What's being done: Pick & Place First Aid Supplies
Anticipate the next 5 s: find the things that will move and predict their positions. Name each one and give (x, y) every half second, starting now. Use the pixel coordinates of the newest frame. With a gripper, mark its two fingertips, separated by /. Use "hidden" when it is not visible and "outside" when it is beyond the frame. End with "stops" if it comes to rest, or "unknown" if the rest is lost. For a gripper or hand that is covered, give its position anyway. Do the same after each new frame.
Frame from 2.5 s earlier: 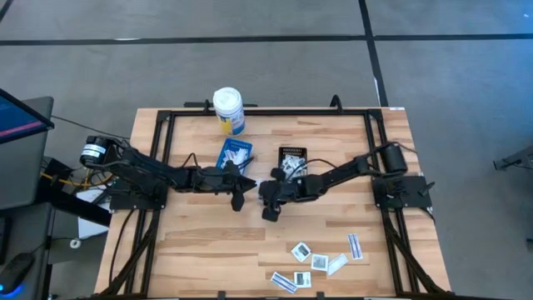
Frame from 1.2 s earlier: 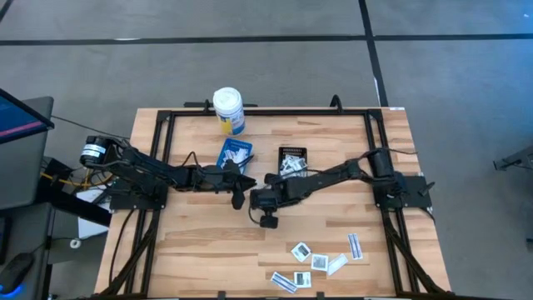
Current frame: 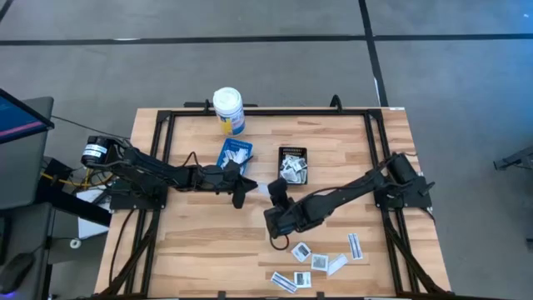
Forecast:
white wrapped bandage: (263, 188) (263, 189) (260, 187) (251, 178) (233, 157) stops
robot's left gripper: (257, 184)/(258, 186) (257, 184)/(258, 186) (257, 185)/(257, 185) (251, 174)/(251, 174) (226, 154)/(227, 154) (227, 152)/(228, 154) (234, 151)/(237, 155) (237, 154)/(239, 158) (243, 159)/(245, 164) (245, 153)/(247, 158) (245, 150)/(247, 155)
robot's right gripper: (271, 197)/(271, 197) (263, 199)/(263, 199) (266, 201)/(266, 198) (266, 207)/(266, 202) (269, 216)/(269, 210) (270, 217)/(270, 211) (270, 217)/(270, 211) (270, 217)/(270, 211) (290, 241)/(291, 236) (304, 249)/(306, 244) (302, 249)/(305, 244)

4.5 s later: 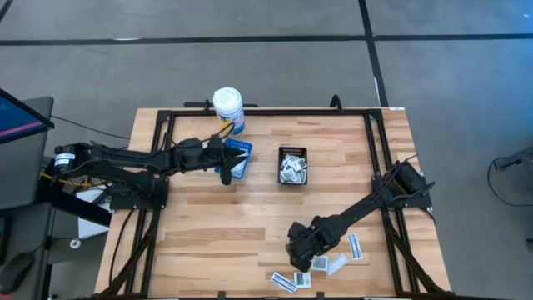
robot's left gripper: (245, 153)/(247, 158) (245, 150)/(247, 155) (246, 153)/(248, 158) (246, 159)/(247, 164) (246, 165)/(247, 169) (247, 171)/(248, 176) stops
robot's right gripper: (304, 249)/(306, 244) (302, 249)/(305, 244) (299, 235)/(299, 235) (291, 192)/(291, 192) (292, 215)/(293, 211) (297, 222)/(297, 216) (294, 218)/(296, 213) (291, 216)/(293, 211) (288, 213)/(288, 212) (280, 210)/(280, 209) (290, 167)/(290, 167)

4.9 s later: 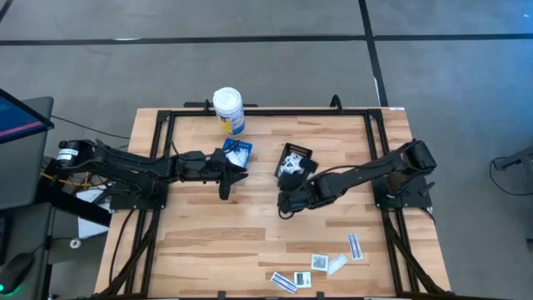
square wipe packet: hidden (283, 187) (283, 187) hidden hidden hidden hidden hidden hidden (296, 172) (296, 172)
robot's right gripper: (285, 179)/(285, 179) (297, 160)/(297, 160) (281, 196)/(283, 191) (277, 196)/(282, 192) (282, 192)/(287, 188) (284, 196)/(287, 193) (282, 202)/(282, 202) (292, 180)/(292, 180) (302, 168)/(305, 165) (306, 214)/(309, 209) (328, 236)/(330, 230)

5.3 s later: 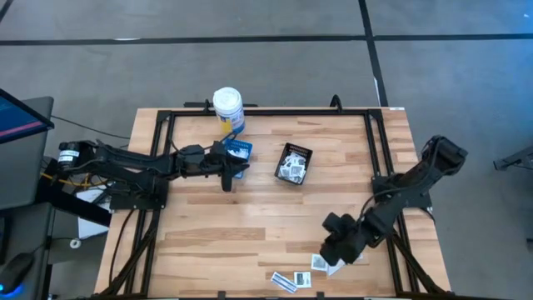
square wipe packet: (320, 262) (320, 262) (318, 262) (315, 262) (309, 251) (305, 248) (304, 247) (302, 246) (301, 245) (295, 207) (289, 169)
robot's right gripper: (323, 244)/(326, 240) (326, 257)/(330, 253) (324, 258)/(327, 254) (322, 257)/(322, 257) (312, 244)/(312, 244) (308, 237)/(308, 237) (306, 240)/(307, 236) (301, 247)/(303, 237) (301, 238)/(301, 238) (296, 195)/(296, 194) (296, 161)/(299, 158)

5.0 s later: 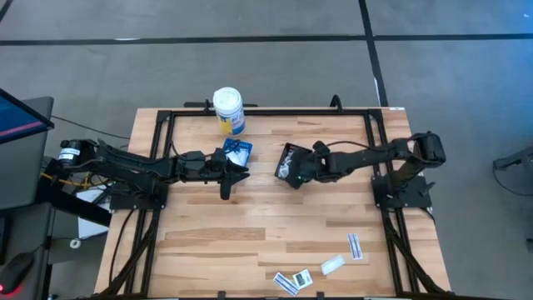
black basket: (293, 164) (297, 178) (301, 205) stops
square wipe packet: (289, 169) (291, 188) (298, 213) (299, 213) (299, 213) (299, 213) (299, 213) (299, 213) hidden (299, 213) (299, 213)
white wrapped bandage: (332, 265) (332, 265) (332, 265) hidden hidden hidden hidden (276, 217) (272, 205) (263, 203) (258, 208)
robot's left gripper: (249, 170)/(250, 175) (248, 171)/(249, 176) (249, 172)/(250, 177) (249, 173)/(249, 178) (249, 173)/(249, 178) (249, 173)/(249, 178) (249, 174)/(249, 179) (249, 175)/(249, 180) (250, 187)/(249, 193) (249, 190)/(247, 195) (252, 205)/(250, 211)
robot's right gripper: (296, 161)/(299, 158) (295, 202)/(299, 197) (301, 224)/(305, 219) (324, 273)/(327, 268) (319, 273)/(323, 268) (323, 271)/(327, 266) (319, 258)/(319, 258) (287, 240)/(287, 240) (273, 214)/(274, 214) (264, 207)/(264, 207) (259, 219)/(259, 219)

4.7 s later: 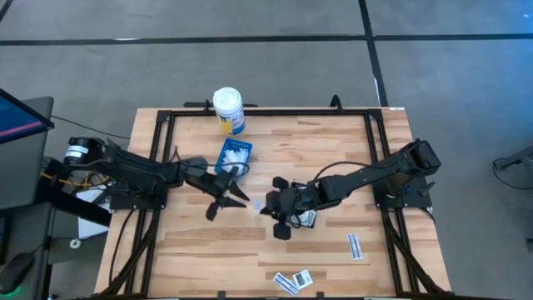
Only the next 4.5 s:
white wrapped bandage: (258, 207) (257, 210) (256, 213) (254, 210) (253, 206) (248, 186) (238, 160) stops
robot's left gripper: (249, 200)/(246, 206) (252, 206)/(250, 211) (252, 208)/(249, 214) (252, 208)/(249, 213) (251, 210)/(250, 211) (254, 191)/(254, 191) (238, 154)/(239, 156) (249, 168)/(251, 170) (255, 185)/(255, 188) (255, 185)/(255, 188)
robot's right gripper: (261, 212)/(261, 212) (259, 221)/(259, 221) (259, 217)/(259, 217) (256, 214)/(256, 214) (255, 206)/(255, 205) (258, 206)/(258, 203) (258, 206)/(258, 203) (258, 207)/(258, 203) (252, 200)/(252, 197) (267, 226)/(266, 221)

